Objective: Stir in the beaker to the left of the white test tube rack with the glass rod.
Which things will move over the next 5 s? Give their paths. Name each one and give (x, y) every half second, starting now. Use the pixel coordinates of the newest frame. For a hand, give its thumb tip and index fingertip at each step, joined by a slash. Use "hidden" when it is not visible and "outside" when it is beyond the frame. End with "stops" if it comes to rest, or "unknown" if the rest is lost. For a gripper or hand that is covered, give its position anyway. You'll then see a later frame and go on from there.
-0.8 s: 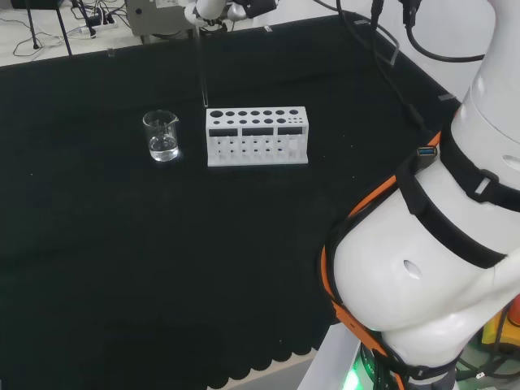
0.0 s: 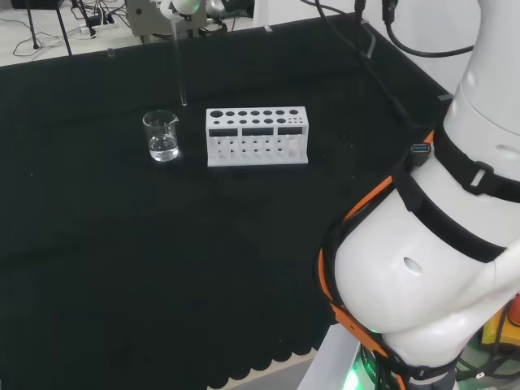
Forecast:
glass stirring rod: (178, 57) (162, 62) (147, 67) (142, 63) (150, 75) (158, 86) (164, 94) (167, 101) (150, 105) (148, 94) (164, 98)
five-fingered robot hand: (176, 18)/(167, 12) (161, 24)/(151, 18) (146, 30)/(136, 24) (141, 26)/(130, 19) (149, 38)/(139, 32) (157, 50)/(148, 44) (166, 59)/(157, 53) (168, 67)/(159, 61) (147, 72)/(137, 65) (144, 59)/(135, 52) (162, 63)/(154, 57)

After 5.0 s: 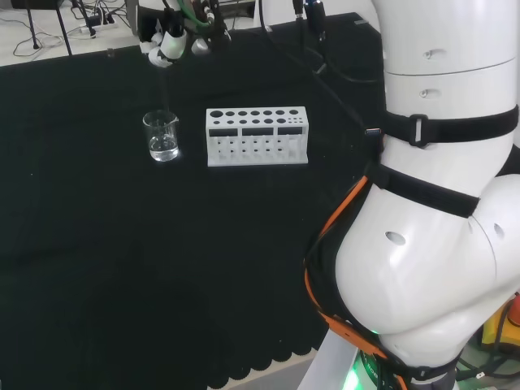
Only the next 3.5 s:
glass stirring rod: (164, 98) (158, 107) (154, 107) (150, 107) (160, 106) (151, 108) (145, 104) (161, 99)
five-fingered robot hand: (162, 63)/(154, 57) (158, 75)/(149, 67) (153, 74)/(143, 67) (147, 74)/(137, 67) (158, 73)/(149, 66) (148, 76)/(139, 69) (143, 70)/(133, 63) (160, 65)/(151, 58)

